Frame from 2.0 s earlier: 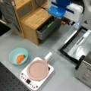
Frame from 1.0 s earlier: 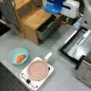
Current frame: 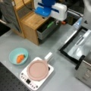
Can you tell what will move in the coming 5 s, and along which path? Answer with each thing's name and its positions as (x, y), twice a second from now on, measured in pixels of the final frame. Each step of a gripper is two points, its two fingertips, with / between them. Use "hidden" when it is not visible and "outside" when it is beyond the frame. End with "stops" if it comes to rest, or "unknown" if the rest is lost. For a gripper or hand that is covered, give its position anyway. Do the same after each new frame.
gripper: (45, 18)/(55, 23) (34, 21)/(44, 27) (24, 30)/(35, 36) (16, 41)/(26, 47) (12, 43)/(22, 49) (11, 46)/(21, 52) (11, 48)/(21, 54) (13, 50)/(22, 56) (15, 52)/(24, 58) (17, 52)/(25, 58) (17, 53)/(26, 58)

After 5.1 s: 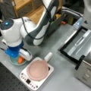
orange toy carrot: (21, 59) (21, 59) (21, 59) (20, 59) (20, 58) (21, 53) (28, 56) (36, 62) (39, 65) (39, 66) (38, 68)
gripper: (17, 53)/(26, 58) (16, 54)/(25, 60) (17, 57)/(25, 61) (19, 59)/(23, 61) (18, 57)/(22, 60) (18, 51)/(22, 53) (25, 52)/(29, 55) (36, 61)/(41, 64) (37, 62)/(42, 65) (37, 64)/(42, 67) (37, 66)/(41, 69)

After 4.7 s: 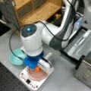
orange toy carrot: (39, 67) (37, 68) (34, 69) (36, 70) (36, 69) (36, 69) (36, 69) (36, 69) (35, 68) stops
gripper: (37, 65)/(41, 68) (35, 65)/(40, 69) (34, 64)/(41, 69) (33, 64)/(42, 71) (32, 62)/(42, 69) (27, 55)/(37, 61) (19, 50)/(30, 55) (16, 50)/(26, 55) (10, 48)/(20, 53) (5, 47)/(15, 51) (1, 48)/(9, 53)

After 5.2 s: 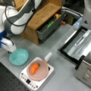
teal bowl: (19, 57) (19, 57) (19, 57) (19, 57) (19, 57) (19, 57) (19, 59) (20, 60) (22, 55) (24, 49) (28, 49)
gripper: (1, 48)/(10, 53) (3, 48)/(12, 53) (5, 50)/(14, 55) (7, 54)/(16, 58) (8, 55)/(16, 60) (10, 57)/(16, 60) (13, 59)/(14, 59) (15, 58)/(15, 58) (16, 53)/(17, 54) (18, 48)/(19, 48) (23, 47)/(23, 47)

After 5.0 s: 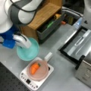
teal bowl: (28, 49) (38, 45) (54, 42) (70, 39) (76, 38) (82, 38) (86, 35) (88, 33) (88, 34) (89, 36) (89, 37)
gripper: (23, 47)/(23, 47) (32, 44)/(32, 44) (49, 40)/(49, 40) (60, 36)/(60, 36) (64, 36)/(65, 36) (71, 36)/(72, 36) (77, 31)/(77, 31) (78, 29)/(78, 29) (78, 31)/(78, 31) (78, 33)/(79, 33) (78, 34)/(79, 34)

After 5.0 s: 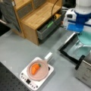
teal bowl: (89, 37) (89, 38) (89, 40) (89, 40) (89, 40) (87, 38) (86, 37) (86, 38) (86, 38) (87, 38) (87, 40)
gripper: (78, 34)/(79, 34) (79, 35)/(79, 35) (79, 37)/(79, 37) (79, 37)/(79, 37) (79, 37)/(79, 37) (77, 37)/(77, 37) (77, 37)/(77, 37) (77, 38)/(77, 38) (77, 37)/(77, 37) (77, 38)/(77, 38) (75, 38)/(79, 38)

